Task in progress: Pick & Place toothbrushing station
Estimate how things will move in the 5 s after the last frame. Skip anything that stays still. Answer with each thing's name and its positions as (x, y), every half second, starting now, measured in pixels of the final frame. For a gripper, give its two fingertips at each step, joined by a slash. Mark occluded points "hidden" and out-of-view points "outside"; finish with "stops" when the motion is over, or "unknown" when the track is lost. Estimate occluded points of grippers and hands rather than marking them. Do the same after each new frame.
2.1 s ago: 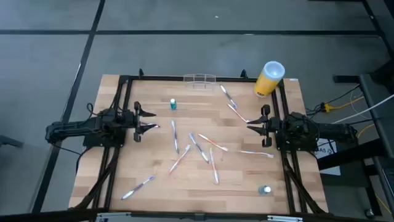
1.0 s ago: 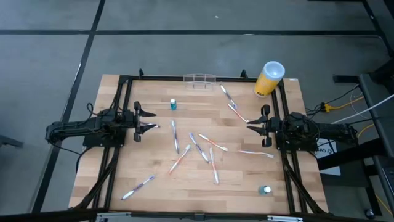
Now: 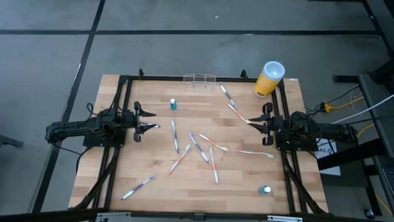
robot's left gripper: (157, 116)/(157, 125) (155, 114)/(154, 122) (128, 94)/(121, 100) (110, 86)/(103, 94) (139, 70)/(142, 75) (139, 69)/(146, 73) (144, 73)/(151, 79) (155, 84)/(161, 90) (153, 80)/(159, 83) (158, 80)/(163, 84) (162, 83)/(165, 88)
robot's right gripper: (249, 123)/(249, 120) (260, 109)/(259, 108) (290, 116)/(287, 112) (326, 117)/(322, 110) (264, 101)/(264, 97) (245, 113)/(248, 111) (242, 125)/(245, 124) (247, 121)/(249, 119) (249, 124)/(252, 123) (247, 115)/(249, 114) (248, 113)/(250, 112)

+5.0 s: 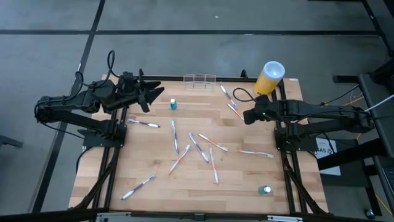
orange and white toothbrush: (239, 114) (239, 114) (239, 114) (239, 114) (239, 114) (238, 115) (216, 117) (203, 102) (196, 92) stops
robot's left gripper: (162, 83)/(165, 88) (169, 88)/(172, 92) (171, 92)/(172, 95) (172, 87)/(174, 94) (173, 89)/(174, 96) (173, 90)/(174, 97) (173, 90)/(174, 97) (180, 92)/(182, 105) (190, 95)/(190, 107) (195, 93)/(195, 104) (196, 93)/(196, 101)
robot's right gripper: (248, 113)/(250, 112) (249, 118)/(251, 117) (253, 121)/(255, 119) (253, 122)/(256, 121) (249, 123)/(253, 120) (246, 125)/(247, 124) (228, 132)/(228, 132) (212, 119)/(212, 119) (203, 108)/(203, 108) stops

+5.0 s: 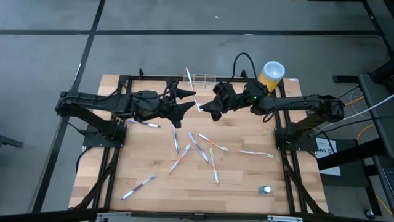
orange and white toothbrush: (193, 90) (194, 92) (191, 89) (178, 69) (175, 68) (178, 68) (180, 68) (182, 70) (185, 75) stops
robot's left gripper: (196, 93)/(196, 101) (196, 93)/(196, 94) (194, 89)/(194, 90) (176, 64)/(176, 65) (173, 63)/(173, 64) (182, 63)/(182, 63) (179, 63)/(179, 63) (180, 67)/(181, 67) (183, 70)/(185, 70) (174, 75)/(179, 77) (169, 95)/(173, 100)
robot's right gripper: (201, 107)/(201, 107) (202, 101)/(202, 101) (206, 106)/(203, 108) (216, 126)/(213, 127) (240, 108)/(240, 106) (245, 109)/(244, 107) (249, 108)/(249, 106) (250, 107)/(250, 105) (250, 108)/(250, 105) (252, 110)/(252, 108) (253, 109)/(253, 107)

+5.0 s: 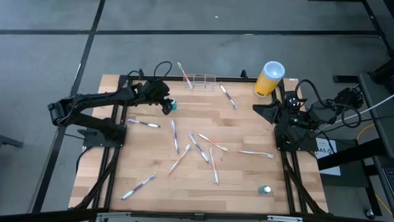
small teal mouthwash bottle: (173, 104) (173, 104) (173, 104) (181, 96) (191, 84) (201, 73) (199, 78) stops
robot's left gripper: (169, 95)/(173, 100) (169, 95)/(174, 102) (170, 99)/(175, 105) (176, 98)/(178, 100) (187, 77)/(189, 79) (198, 71)/(199, 72) (198, 74)/(198, 74) (198, 78)/(198, 78) (199, 122)/(199, 124) (200, 135)/(200, 136) (177, 121)/(177, 122)
robot's right gripper: (253, 109)/(253, 107) (253, 109)/(253, 107) (253, 110)/(253, 108) (254, 109)/(253, 107) (254, 108)/(253, 106) (255, 105)/(255, 103) (256, 103)/(256, 101) (255, 104)/(254, 102) (249, 125)/(249, 123) (254, 174)/(255, 172) (281, 182)/(282, 180)

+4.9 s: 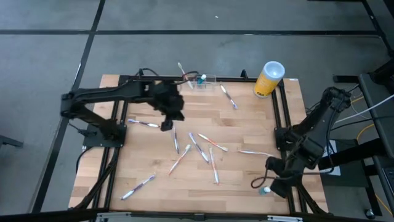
robot's left gripper: (182, 119)/(182, 121) (167, 122)/(167, 125) (164, 124)/(165, 127) (165, 127)/(165, 129) (163, 130)/(164, 133) (162, 136)/(162, 139) (164, 137)/(164, 140) stops
robot's right gripper: (278, 190)/(279, 187) (272, 182)/(272, 180) (278, 183)/(278, 181) (268, 188)/(272, 185) (272, 198)/(281, 192) (269, 195)/(279, 189) (265, 193)/(274, 187) (264, 193)/(273, 187) (264, 192)/(271, 188) (265, 190)/(270, 187) (262, 192)/(265, 189)

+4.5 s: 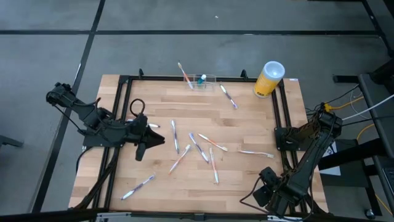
robot's left gripper: (165, 140)/(165, 142) (165, 140)/(165, 143) (164, 137)/(164, 140) (152, 122)/(153, 124) (150, 109)/(152, 111) (151, 103)/(153, 105) (152, 102)/(153, 104) (152, 102)/(153, 104) (152, 103)/(154, 105) stops
robot's right gripper: (265, 190)/(270, 187) (262, 192)/(265, 189) (225, 162)/(228, 160) (212, 103)/(215, 100) (208, 79)/(210, 78) (207, 72)/(209, 69) (205, 73)/(206, 70) (203, 74)/(205, 72) (201, 78)/(202, 75) stops

